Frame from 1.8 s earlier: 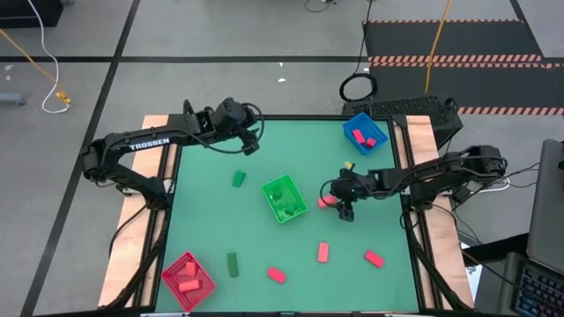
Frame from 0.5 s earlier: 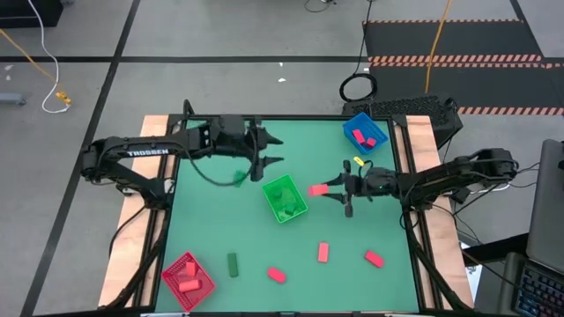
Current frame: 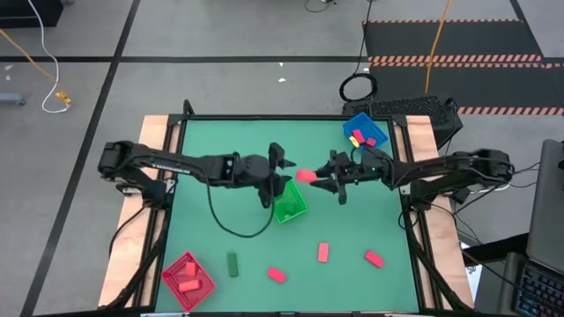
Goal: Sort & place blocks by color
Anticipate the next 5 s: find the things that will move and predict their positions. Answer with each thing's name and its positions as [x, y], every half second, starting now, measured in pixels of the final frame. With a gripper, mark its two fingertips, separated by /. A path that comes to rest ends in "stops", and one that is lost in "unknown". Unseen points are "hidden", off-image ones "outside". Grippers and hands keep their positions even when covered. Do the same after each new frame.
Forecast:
pink cylinder block: [306, 176] [304, 177] [303, 177] [303, 179] [303, 179] [304, 183] [289, 194] [271, 205] [253, 219] [235, 241] [217, 262]
robot's left gripper: [296, 164]/[292, 177] [302, 169]/[297, 181] [305, 175]/[300, 187] [305, 174]/[300, 186] [304, 174]/[300, 186] [305, 178]/[302, 185] [301, 172]/[299, 179] [284, 169]/[284, 178] [248, 222]/[247, 231] [205, 256]/[206, 265] [193, 280]/[196, 288]

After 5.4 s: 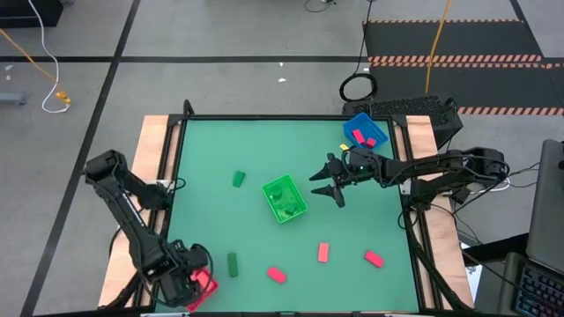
short green block: [239, 179] hidden hidden hidden [239, 179] [239, 179] [239, 180] hidden hidden [286, 204] [286, 204]
robot's left gripper: [191, 267]/[197, 286] [213, 229]/[220, 244] [227, 177]/[236, 184] [232, 171]/[242, 178] [231, 170]/[244, 177] [236, 169]/[247, 174] [239, 172]/[245, 176] [262, 171]/[267, 176] [282, 179]/[286, 186] [281, 180]/[288, 194] [250, 226]/[258, 236]

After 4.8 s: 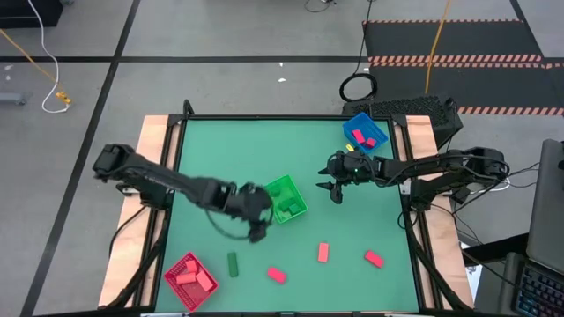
long dark green block: [233, 264] [233, 264] [233, 262] [233, 262] [233, 262] [232, 263] [230, 263] hidden hidden hidden [282, 195]
robot's left gripper: [268, 209]/[272, 224] [235, 256]/[243, 262] [233, 253]/[242, 258] [221, 248]/[231, 252] [227, 256]/[236, 260] [228, 255]/[237, 259] [231, 250]/[236, 253] [242, 236]/[246, 239] [278, 189]/[281, 195] [284, 179]/[288, 188] [288, 170]/[294, 184]

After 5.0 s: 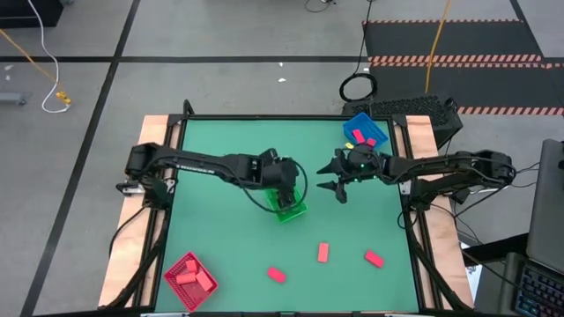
pink rectangular block: [323, 253] [323, 253] [323, 253] [323, 253] [323, 253] [323, 253] hidden hidden [320, 255] [317, 255] [293, 230]
robot's left gripper: [288, 170]/[294, 184] [301, 165]/[304, 178] [286, 150]/[288, 162] [283, 154]/[284, 167] [280, 171]/[280, 184] [280, 179]/[279, 193] [279, 183]/[278, 197] [279, 187]/[277, 201] [278, 187]/[277, 201] [278, 188]/[277, 201] [276, 199]/[273, 213]
robot's right gripper: [316, 184]/[316, 173] [319, 206]/[318, 194] [315, 223]/[314, 210] [314, 240]/[318, 228] [316, 241]/[324, 232] [308, 243]/[313, 232] [319, 258]/[312, 246] [331, 254]/[321, 246] [324, 255]/[315, 248] [313, 256]/[311, 254] [287, 231]/[287, 228]

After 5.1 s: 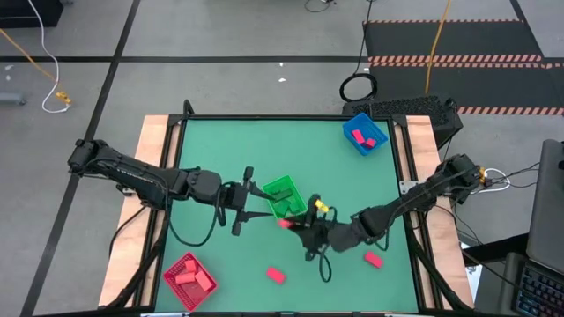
pink rectangular block: [287, 224] [284, 211] [282, 212] [282, 212] [278, 209] [249, 245] [201, 269] [187, 284] [189, 291] stops
robot's left gripper: [276, 201]/[273, 215] [277, 204]/[275, 217] [279, 203]/[278, 217] [279, 208]/[278, 212] [276, 205]/[276, 209] [249, 232]/[248, 236] [202, 276]/[201, 279] [184, 272]/[184, 284] [212, 250]/[212, 267] [248, 232]/[246, 247] [273, 193]/[273, 203]
robot's right gripper: [284, 222]/[284, 218] [280, 211]/[280, 207] [279, 211]/[279, 207] [279, 210]/[279, 206] [281, 214]/[282, 204] [286, 218]/[286, 204] [285, 217]/[286, 203] [283, 216]/[284, 202] [290, 213]/[294, 199] [330, 243]/[334, 231] [367, 257]/[373, 246]

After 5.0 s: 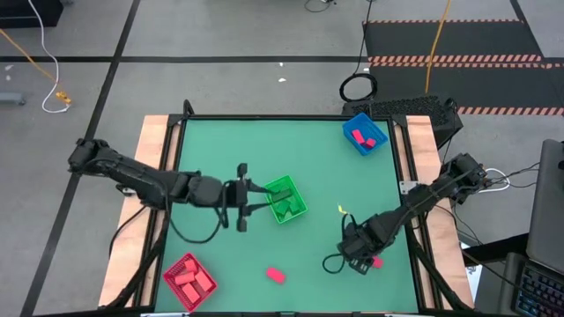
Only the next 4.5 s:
red rectangular block: [374, 259] hidden hidden hidden hidden hidden [343, 209] [341, 153] [367, 143] [368, 145]
robot's left gripper: [273, 193]/[273, 203] [275, 189]/[275, 199] [276, 188]/[276, 199] [275, 192]/[275, 203] [274, 197]/[273, 207] [273, 197]/[273, 208] [273, 197]/[273, 208] [272, 200]/[271, 210] [271, 200]/[270, 210] [270, 205]/[269, 215]
robot's right gripper: [367, 257]/[373, 246] [370, 260]/[377, 250] [366, 262]/[373, 252] [366, 263]/[372, 252] [368, 259]/[372, 251] [362, 254]/[365, 248] [339, 211]/[343, 205] [332, 152]/[337, 147] [354, 134]/[359, 131] [358, 136]/[370, 129]

